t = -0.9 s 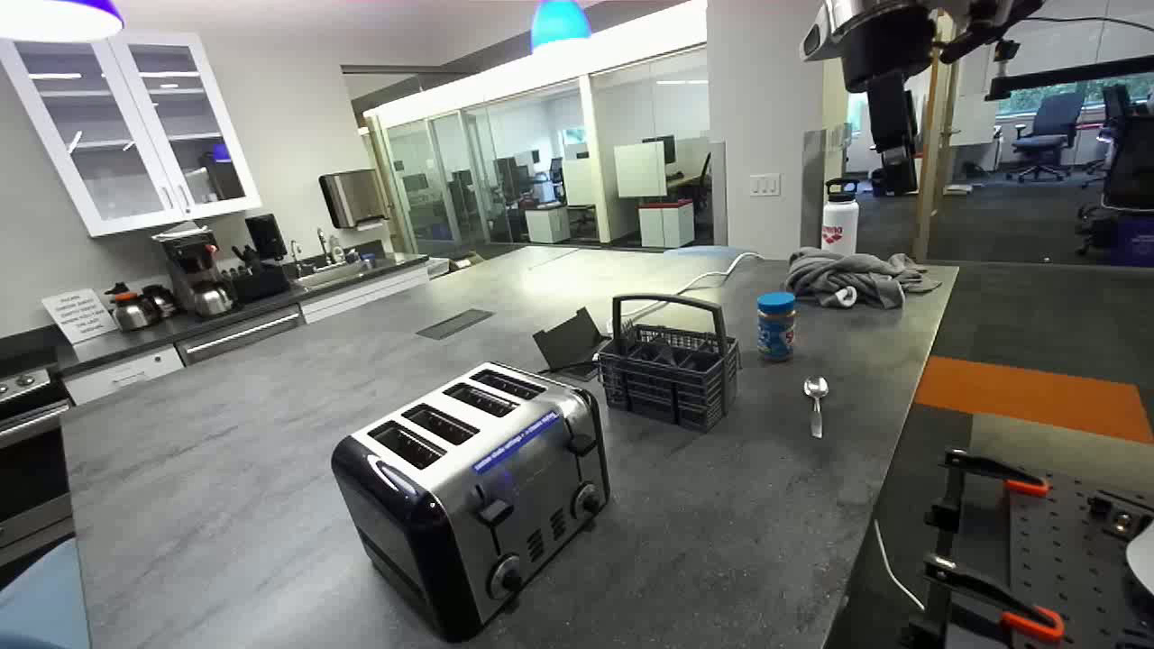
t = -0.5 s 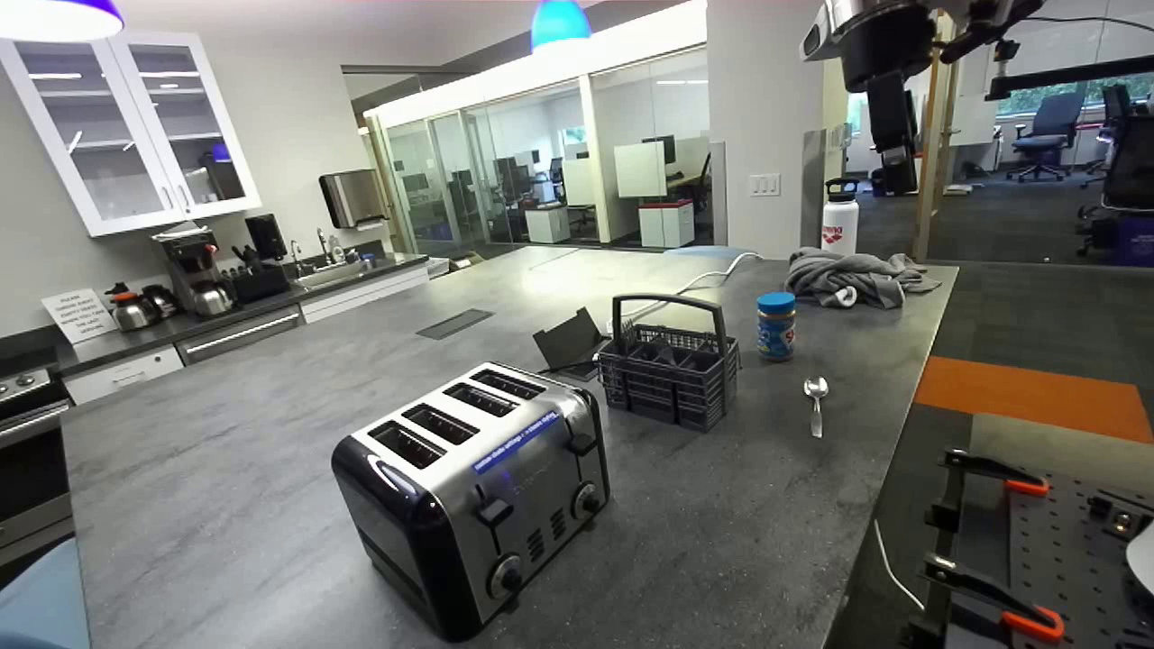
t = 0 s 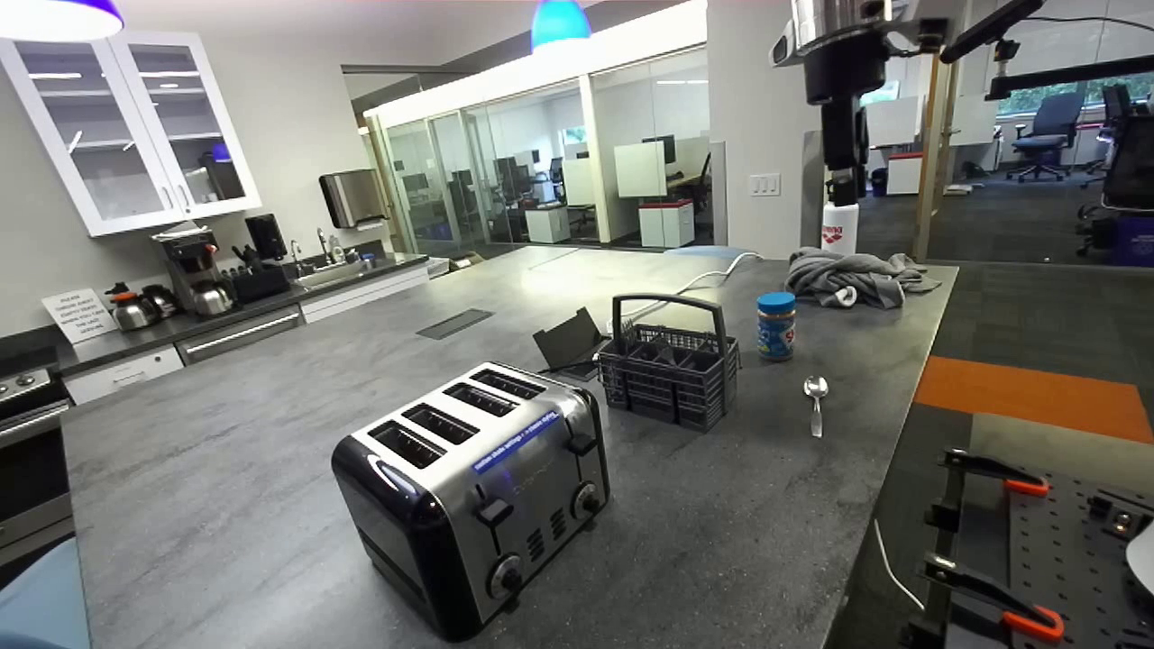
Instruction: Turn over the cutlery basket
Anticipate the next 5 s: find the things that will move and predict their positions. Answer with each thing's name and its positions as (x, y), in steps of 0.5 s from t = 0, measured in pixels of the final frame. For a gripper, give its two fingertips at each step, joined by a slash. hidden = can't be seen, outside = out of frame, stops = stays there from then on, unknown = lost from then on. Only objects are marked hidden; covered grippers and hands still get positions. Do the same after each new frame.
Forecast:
dark gray cutlery basket: (669, 370) (669, 370) (669, 370) (669, 370) (669, 370) (669, 370) (669, 370) (670, 367) (668, 357) (663, 339) (662, 323)
gripper: (854, 200)/(847, 206) (753, 208)/(738, 224) (711, 233)/(691, 250) (705, 234)/(685, 251) (679, 251)/(661, 272) (676, 274)/(657, 294) (679, 288)/(660, 306) (674, 302)/(665, 311) (671, 308)/(669, 310) (665, 290)/(663, 292) (655, 261)/(655, 263)

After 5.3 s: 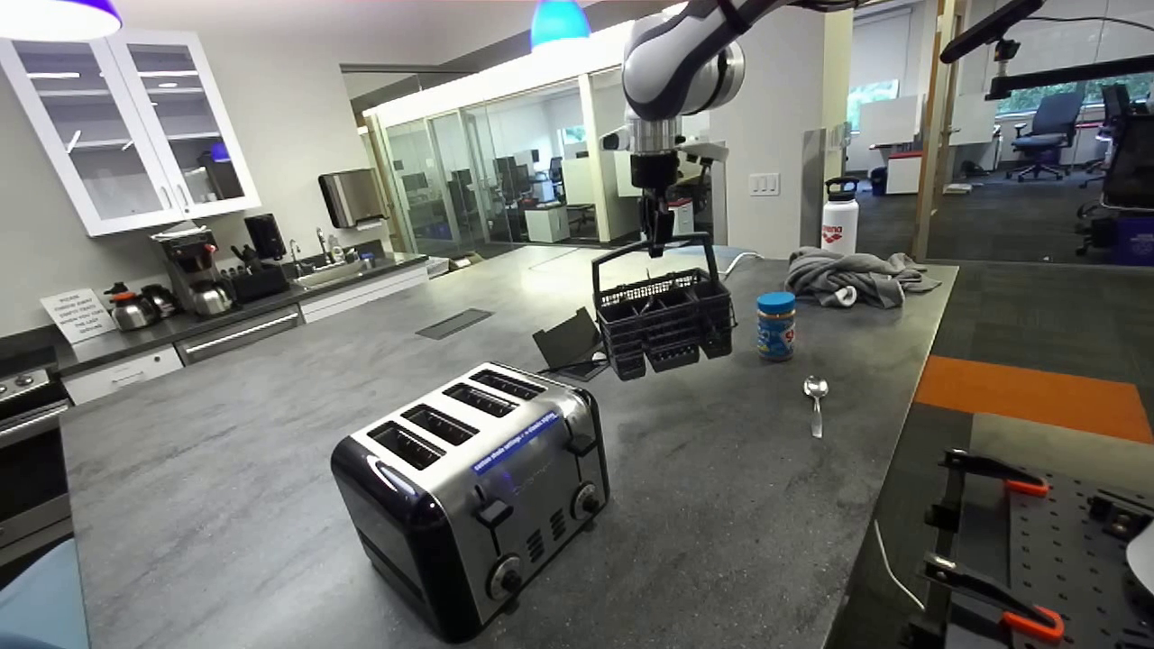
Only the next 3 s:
dark gray cutlery basket: (664, 315) (652, 324) (644, 341) (651, 342) (660, 343) (671, 344) (678, 344)
gripper: (654, 257)/(656, 259) (649, 265)/(652, 267) (641, 282)/(645, 283) (647, 288)/(651, 289) (666, 278)/(670, 279) (673, 287)/(677, 288) (673, 292)/(677, 294)

